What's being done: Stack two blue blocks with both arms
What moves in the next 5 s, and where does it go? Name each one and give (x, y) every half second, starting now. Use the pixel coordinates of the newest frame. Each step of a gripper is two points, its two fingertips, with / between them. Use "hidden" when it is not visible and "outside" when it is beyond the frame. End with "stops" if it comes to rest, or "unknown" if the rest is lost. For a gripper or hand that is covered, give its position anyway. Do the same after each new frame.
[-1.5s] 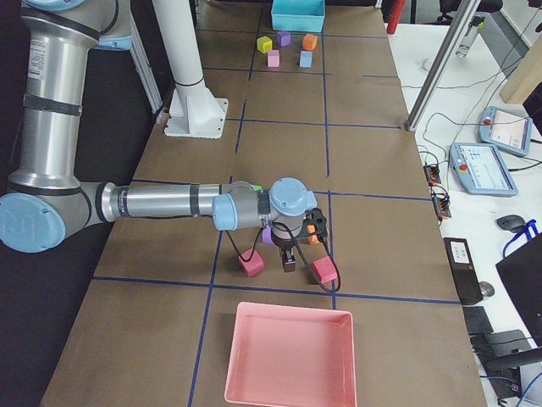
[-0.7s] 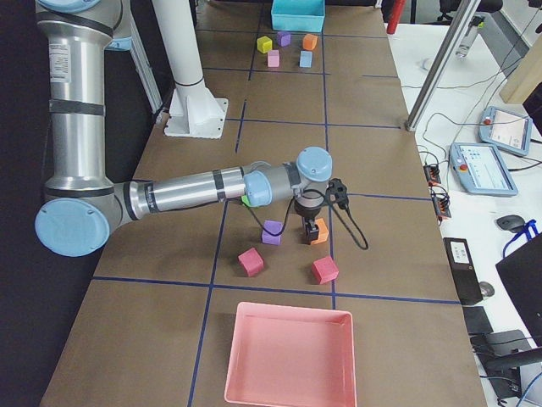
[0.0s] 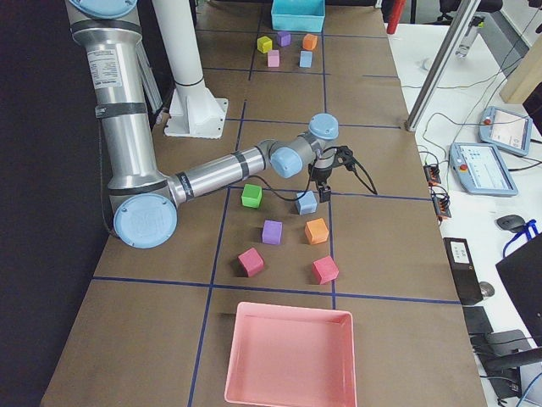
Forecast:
light blue block: (306, 203) (306, 203) (306, 203) (309, 180) (313, 152) (317, 123) (315, 120) (312, 118) stops
left gripper: (325, 202)/(321, 197) (318, 207)/(314, 200) (312, 212)/(307, 204) (311, 189)/(308, 181) (312, 159)/(312, 152) (313, 129)/(316, 122) (310, 126)/(313, 119) (307, 124)/(310, 118) (306, 120)/(309, 115) (315, 111)/(317, 107) (328, 127)/(330, 123)

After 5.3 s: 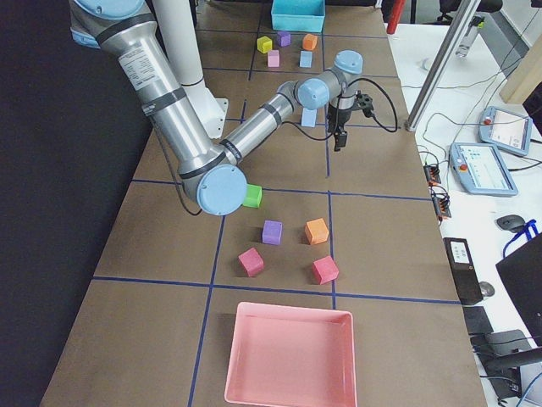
light blue block: (306, 59) (306, 59) (306, 59) (306, 59) (306, 59) (306, 59) (308, 62) (312, 66) (314, 74) (313, 86) (311, 99)
left gripper: (338, 151)/(341, 146) (315, 224)/(314, 218) (297, 275)/(293, 269) (289, 280)/(285, 274) (281, 286)/(278, 279) stops
right gripper: outside outside outside outside (305, 56)/(307, 52) (303, 60)/(306, 55) (305, 64)/(308, 60) (309, 69)/(312, 64) (311, 77)/(314, 72) (310, 90)/(312, 85) (308, 103)/(311, 97)

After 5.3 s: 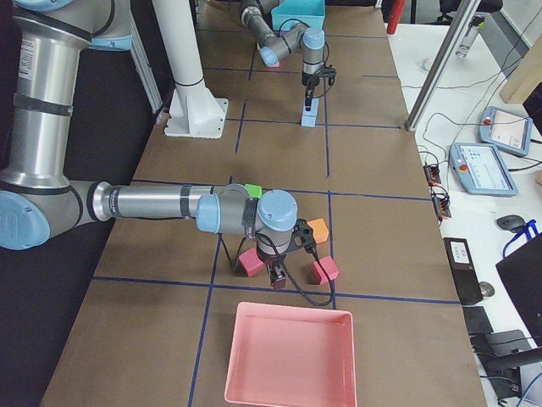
right gripper: (307, 111)/(310, 105) (307, 112)/(310, 105) (308, 104)/(311, 97) (311, 78)/(313, 73) outside outside outside outside outside outside outside

